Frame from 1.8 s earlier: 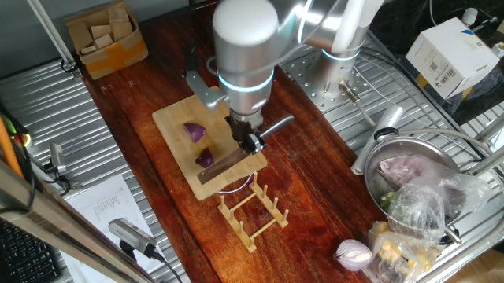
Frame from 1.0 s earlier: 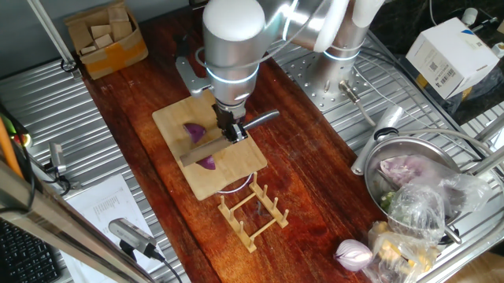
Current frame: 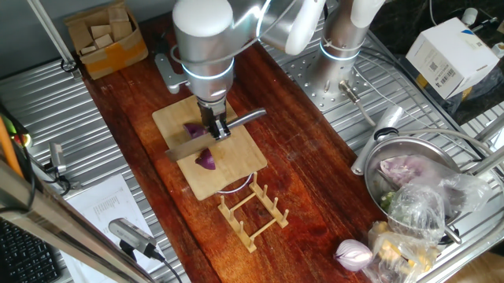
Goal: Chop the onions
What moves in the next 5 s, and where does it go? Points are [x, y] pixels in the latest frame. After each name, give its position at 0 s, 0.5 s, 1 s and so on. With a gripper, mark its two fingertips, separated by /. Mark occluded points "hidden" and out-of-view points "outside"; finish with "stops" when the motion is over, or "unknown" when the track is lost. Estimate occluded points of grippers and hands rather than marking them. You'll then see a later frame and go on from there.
steel cleaver: [211, 138] [208, 145] [208, 142] [207, 143] [206, 143] [204, 143] [203, 142] [201, 140] [198, 141] [199, 141] [198, 145]
gripper: [215, 135]/[214, 135] [211, 143]/[211, 143] [211, 141]/[211, 140] [210, 140]/[210, 139] [210, 139]/[210, 138] [209, 139]/[209, 139] [206, 141]/[206, 141] [205, 137]/[204, 137] [202, 139]/[202, 139] [203, 138]/[203, 138] [203, 143]/[203, 143]

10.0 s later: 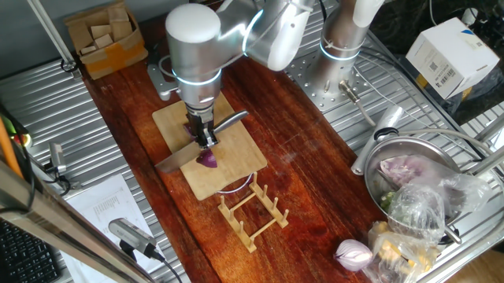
gripper: [202, 147]/[202, 146] [206, 147]/[205, 147] [206, 148]/[206, 147] [206, 148]/[205, 148] [206, 149]/[206, 149] [206, 149]/[206, 148] [206, 150]/[205, 150] [205, 149]/[205, 148] [208, 149]/[202, 139] [207, 145]/[201, 135] [202, 145]/[199, 140]

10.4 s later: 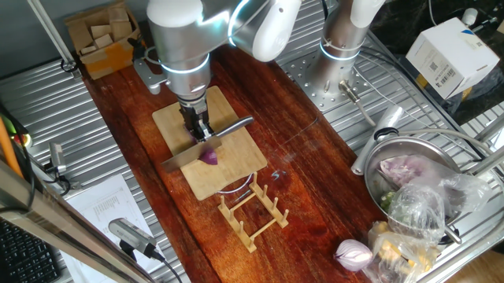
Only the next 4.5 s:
steel cleaver: [202, 146] [202, 146] [202, 146] [202, 146] [203, 147] [205, 151] [211, 162] [221, 160] stops
gripper: [200, 142]/[200, 142] [200, 142]/[200, 142] [200, 141]/[200, 141] [201, 141]/[201, 141] [203, 141]/[203, 141] [202, 141]/[202, 141] [202, 140]/[202, 140] [202, 139]/[202, 139] [204, 131]/[204, 131] [206, 125]/[206, 125]

